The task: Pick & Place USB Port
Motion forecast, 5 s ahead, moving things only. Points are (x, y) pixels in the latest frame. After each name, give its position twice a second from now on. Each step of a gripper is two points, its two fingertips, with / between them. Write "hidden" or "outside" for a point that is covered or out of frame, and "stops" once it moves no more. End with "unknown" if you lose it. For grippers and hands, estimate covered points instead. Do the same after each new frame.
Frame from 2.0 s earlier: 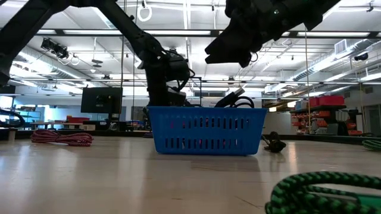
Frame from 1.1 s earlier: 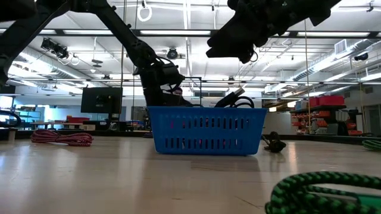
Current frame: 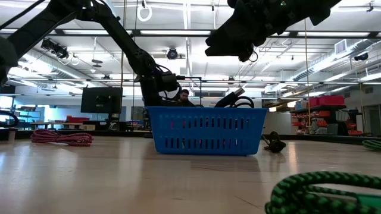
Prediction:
dark purple braided cable: (162, 135) hidden (176, 74) (182, 74) (193, 78) (199, 95) (199, 112) hidden hidden hidden hidden
robot's left gripper: (156, 136)/(156, 136) (157, 124)/(157, 124) (164, 81)/(164, 81) (168, 81)/(168, 81) (187, 69)/(187, 68) (192, 104)/(192, 104) (188, 115)/(188, 115) (186, 113)/(190, 112) (160, 94)/(158, 96) (92, 77)/(86, 78) (66, 95)/(55, 98)
robot's right gripper: (207, 43)/(206, 53) (207, 54)/(209, 61) (211, 68)/(213, 73) (208, 40)/(209, 46) (213, 24)/(215, 32) (214, 26)/(215, 34) (214, 27)/(215, 34) (215, 29)/(216, 37) (219, 38)/(220, 45) stops

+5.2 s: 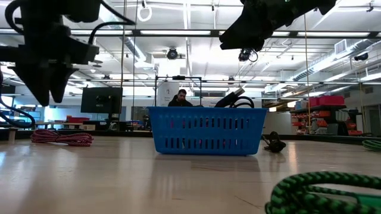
red braided cable: (62, 138) (62, 138) (62, 138) (62, 138) (62, 138) (61, 138) (59, 138) (84, 122) (147, 83) (188, 71) (196, 94)
robot's left gripper: (57, 102)/(45, 105) (45, 113)/(30, 116) (37, 115)/(20, 116) (41, 116)/(23, 117) (63, 117)/(47, 118) (65, 133)/(51, 137) (58, 146)/(56, 147) (96, 125)/(95, 126) (155, 76)/(155, 76) (197, 66)/(197, 66) (204, 90)/(204, 90)

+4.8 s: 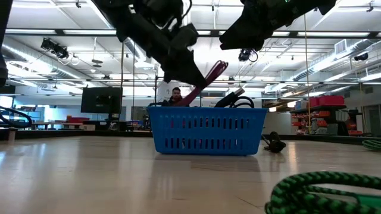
red braided cable: (198, 88) (194, 103) hidden hidden hidden hidden hidden hidden hidden hidden hidden
robot's left gripper: (205, 86)/(206, 85) (199, 98)/(200, 98) (197, 117)/(199, 117) (204, 100)/(210, 97) (191, 65)/(194, 59) (175, 70)/(177, 66) (174, 67)/(174, 63) stops
robot's right gripper: (220, 41)/(221, 47) (220, 41)/(221, 48) (221, 42)/(221, 48) (222, 44)/(222, 50) (264, 80)/(263, 86) (366, 99)/(363, 104) outside outside outside outside outside

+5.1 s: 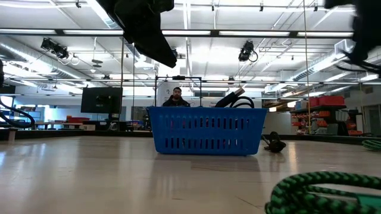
black bundled cable: (369, 66) (252, 48) (216, 61) (215, 84) (210, 93) (187, 109) (182, 114) stops
green braided cable: (379, 146) (379, 146) (379, 146) (379, 146) (379, 146) (379, 146) (379, 146) (379, 146) (378, 146) (375, 147) (367, 149)
robot's right gripper: (348, 62)/(348, 62) (228, 27)/(228, 27) (189, 47)/(189, 47) (196, 69)/(196, 69) (198, 72)/(198, 73) (196, 71)/(198, 78) (232, 68)/(233, 73) (354, 104)/(354, 102) outside outside (362, 144)/(370, 145)

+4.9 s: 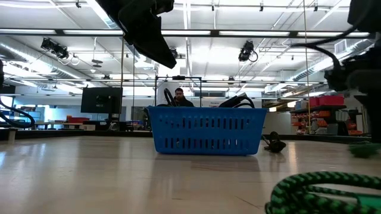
green braided cable: (369, 149) (360, 148) (355, 148) (353, 148) (350, 148) (345, 147) (309, 102) (233, 44) (200, 59) (203, 79) (205, 99)
robot's right gripper: (376, 148)/outside (347, 139)/(349, 140) (346, 136)/(339, 138) (357, 142)/(338, 140) (366, 157)/(344, 152) (345, 162)/(343, 161) (296, 101)/(296, 101) (217, 32)/(217, 32) (190, 60)/(190, 60) (195, 82)/(195, 82) (197, 95)/(197, 95)

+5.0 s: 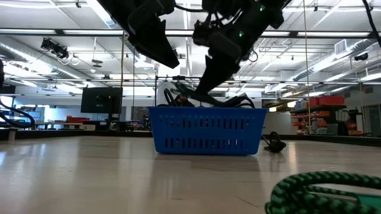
green braided cable: (205, 99) (201, 96) (196, 93) hidden hidden hidden hidden hidden hidden hidden hidden
green braided cable: hidden hidden hidden hidden hidden hidden hidden hidden hidden (61, 107) (110, 2)
robot's left gripper: (175, 67)/(177, 65) (176, 66)/(178, 64) (176, 67)/(178, 64) (176, 67)/(178, 64) (163, 75)/(164, 73) (49, 106)/(18, 95) outside outside outside (44, 80)/(44, 80) (114, 8)/(114, 8)
robot's right gripper: (197, 95)/(197, 95) (192, 93)/(192, 93) (187, 88)/(187, 89) (186, 87)/(187, 88) (172, 63)/(173, 68) (178, 65)/(179, 69) (168, 53)/(170, 58) (172, 59)/(174, 64) (173, 61)/(175, 65) (195, 84)/(197, 86) (210, 25)/(210, 31)

